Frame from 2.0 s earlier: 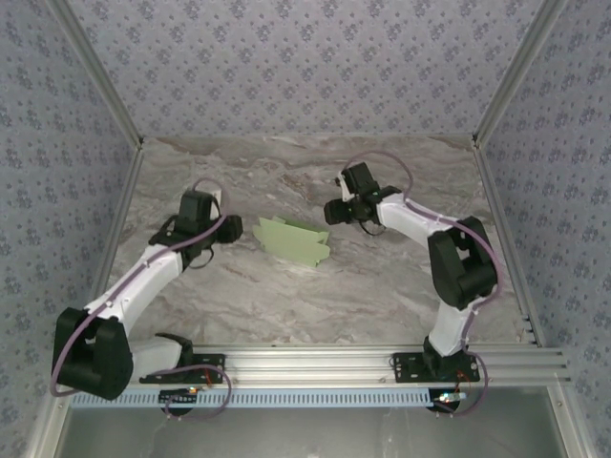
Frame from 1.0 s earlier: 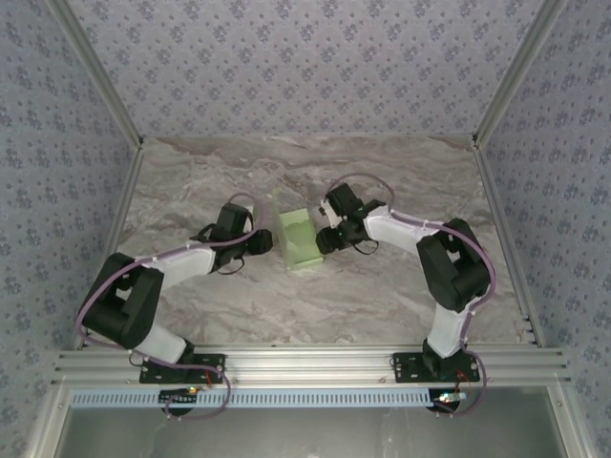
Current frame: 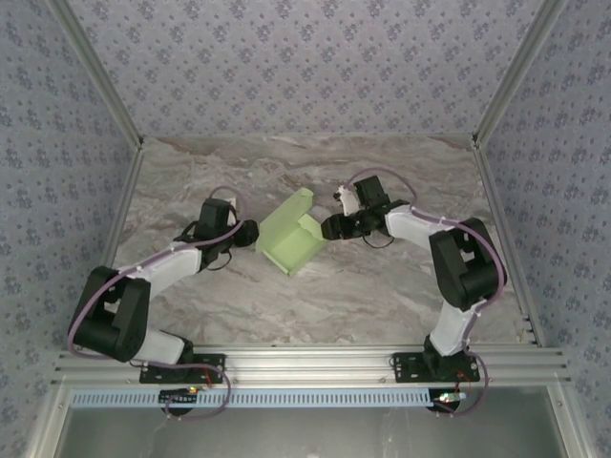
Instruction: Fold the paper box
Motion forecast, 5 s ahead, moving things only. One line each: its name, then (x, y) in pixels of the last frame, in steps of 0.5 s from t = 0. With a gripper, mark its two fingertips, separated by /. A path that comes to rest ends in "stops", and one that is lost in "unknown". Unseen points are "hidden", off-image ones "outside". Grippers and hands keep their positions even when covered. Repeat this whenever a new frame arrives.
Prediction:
light green paper box: (291, 233) (291, 233) (291, 233) (288, 232) (288, 229) (291, 227) (294, 226) (294, 220) (295, 212) (298, 212) (300, 212)
robot's left gripper: (241, 230)/(254, 228) (235, 243)/(248, 240) (235, 243)/(248, 241) (236, 261)/(248, 259) (251, 263)/(262, 259) (257, 263)/(268, 259) (256, 257)/(268, 253) (255, 257)/(267, 254) (255, 257)/(267, 254) (255, 255)/(267, 252) (255, 250)/(268, 248)
robot's right gripper: (322, 232)/(333, 231) (319, 217)/(331, 216) (315, 227)/(323, 226) (312, 233)/(317, 232) (315, 235)/(317, 234) (321, 234)/(324, 232) (324, 234)/(331, 230) (314, 232)/(328, 227) (317, 225)/(332, 221) (319, 229)/(337, 225) (321, 228)/(339, 223)

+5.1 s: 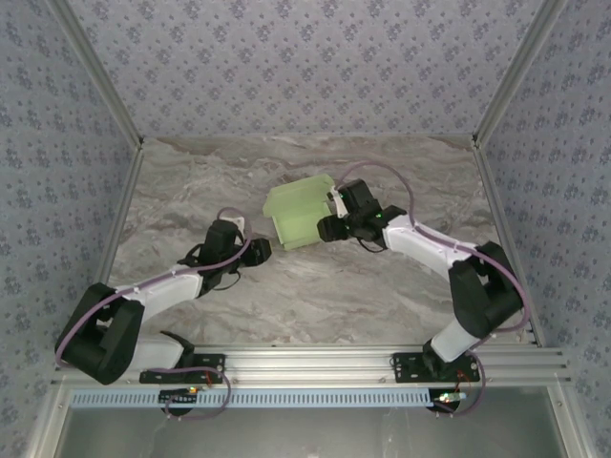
thin orange wooden stick: hidden (376, 207) (376, 207) (372, 209) (374, 211) (352, 218) (307, 223) (308, 220) (305, 224) stops
robot's left gripper: (255, 248)/(268, 246) (256, 238)/(270, 236) (255, 236)/(269, 235) (255, 235)/(269, 234) (253, 236)/(268, 235) (244, 242)/(258, 239) (243, 241)/(258, 238) (239, 245)/(253, 242) (238, 245)/(252, 242) (238, 246)/(252, 242) (240, 239)/(256, 237)
robot's right gripper: (323, 228)/(342, 223) (383, 197)/(403, 200) (376, 201)/(394, 203) (364, 213)/(378, 211) (371, 210)/(376, 209) (354, 217)/(356, 217) (305, 227)/(306, 225) (306, 219)/(306, 217) (309, 222)/(309, 218) (308, 222)/(308, 213) (329, 197)/(340, 182)

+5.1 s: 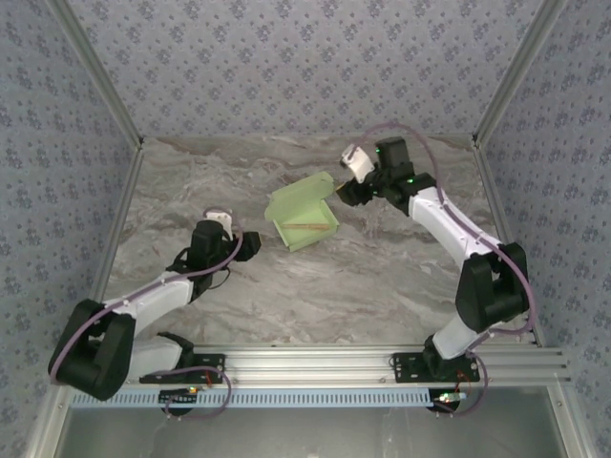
light green paper box: (303, 212) (303, 212) (301, 208) (299, 205) (293, 203) (295, 207) (296, 210) (294, 212) stops
thin orange wooden stick: (306, 226) (306, 226) (304, 223) (303, 219) (296, 216) stops
robot's left gripper: (240, 237)/(257, 235) (253, 217)/(270, 222) (263, 209)/(276, 213) (268, 205)/(274, 207) (261, 201)/(264, 202) (264, 202)/(267, 202) stops
robot's right gripper: (338, 190)/(352, 176) (329, 193)/(338, 180) (323, 193)/(328, 183) (320, 187)/(321, 185) (316, 191)/(317, 190) (319, 194)/(320, 193) (319, 193)/(320, 192) (318, 196)/(319, 196) stops

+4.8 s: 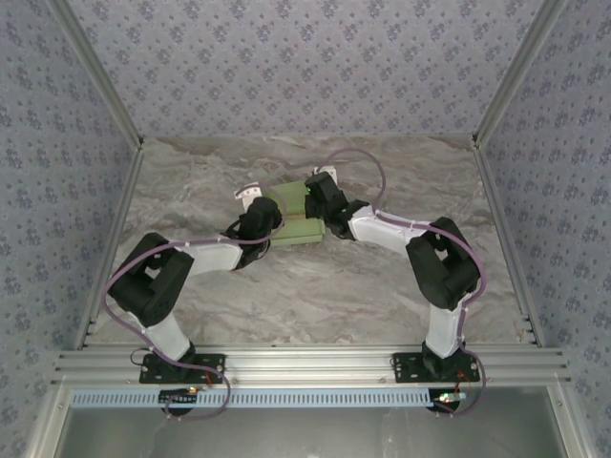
light green paper box: (293, 214) (293, 215) (293, 215) (292, 203) (299, 208) (305, 223) (307, 224) (309, 220) (308, 215) (305, 212) (304, 211)
thin orange wooden stick: (295, 217) (295, 218) (295, 217) (296, 207) (303, 214) (307, 233) (308, 232) (311, 227) (310, 222) (306, 220) (305, 225)
robot's left gripper: (266, 205)/(267, 204) (264, 208)/(268, 207) (261, 210)/(267, 208) (247, 211)/(260, 207) (239, 208)/(256, 208) (261, 209)/(277, 217) (276, 207)/(280, 210) (280, 206)/(280, 206) (280, 201)/(280, 201) (277, 199)/(277, 199) (275, 196)/(275, 196)
robot's right gripper: (318, 197)/(319, 197) (318, 199)/(319, 199) (318, 200)/(319, 200) (321, 199)/(322, 199) (330, 203)/(331, 202) (336, 214)/(337, 213) (336, 213)/(337, 213) (336, 208)/(336, 207) (336, 202)/(336, 202) (333, 196)/(333, 196) (331, 194)/(331, 194)

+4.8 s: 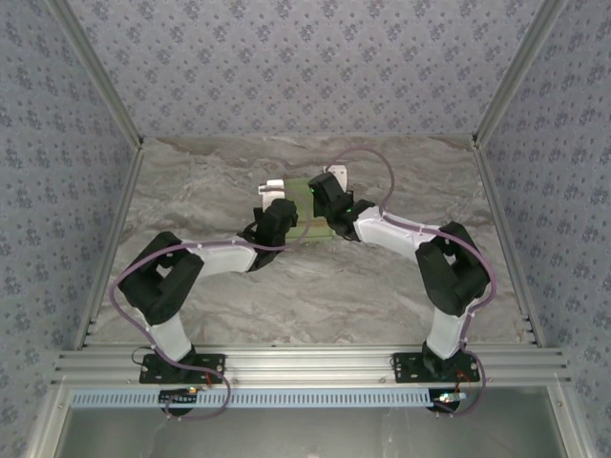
light green paper box: (305, 210) (303, 211) (303, 219) (303, 226) (303, 234) (302, 237) (301, 240) (301, 242) (303, 238) (308, 233) (307, 224)
thin orange wooden stick: (305, 223) (305, 228) (305, 235) (305, 243) (305, 250) hidden hidden hidden hidden (309, 232) (307, 221)
robot's left gripper: (276, 197)/(276, 197) (275, 197)/(275, 197) (272, 208)/(272, 208) (272, 215)/(272, 215) (271, 223)/(271, 223) (269, 228)/(269, 228) (268, 231)/(268, 231) (266, 234)/(266, 234) (269, 232)/(269, 232) (276, 224)/(276, 224) (274, 214)/(274, 214)
robot's right gripper: (331, 195)/(332, 195) (330, 194)/(331, 194) (326, 203)/(327, 203) (327, 210)/(327, 210) (326, 219)/(327, 219) (325, 223)/(326, 223) (324, 227)/(325, 227) (323, 228)/(324, 228) (326, 224)/(327, 224) (333, 218)/(333, 218) (331, 208)/(331, 208)

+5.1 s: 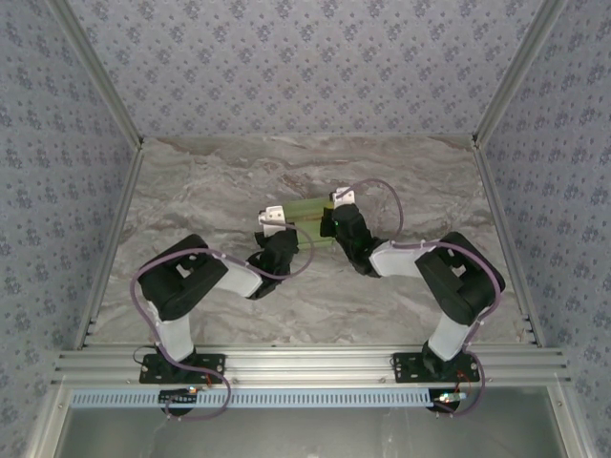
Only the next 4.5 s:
light green paper box: (306, 222) (305, 226) (305, 231) (304, 236) (304, 235) (304, 235) (305, 236) stops
robot's left gripper: (275, 213)/(275, 213) (274, 217)/(274, 217) (272, 221)/(272, 221) (272, 224)/(272, 224) (272, 225)/(272, 225) (272, 224)/(272, 224) (273, 224)/(273, 224) (273, 226)/(273, 226) (274, 231)/(274, 231) (274, 232)/(274, 232)
robot's right gripper: (330, 207)/(331, 207) (329, 209)/(330, 209) (328, 216)/(329, 216) (327, 220)/(328, 220) (327, 219)/(328, 219) (327, 219)/(328, 219) (328, 219)/(328, 219) (328, 222)/(329, 222) (328, 228)/(330, 228) (330, 234)/(334, 234)

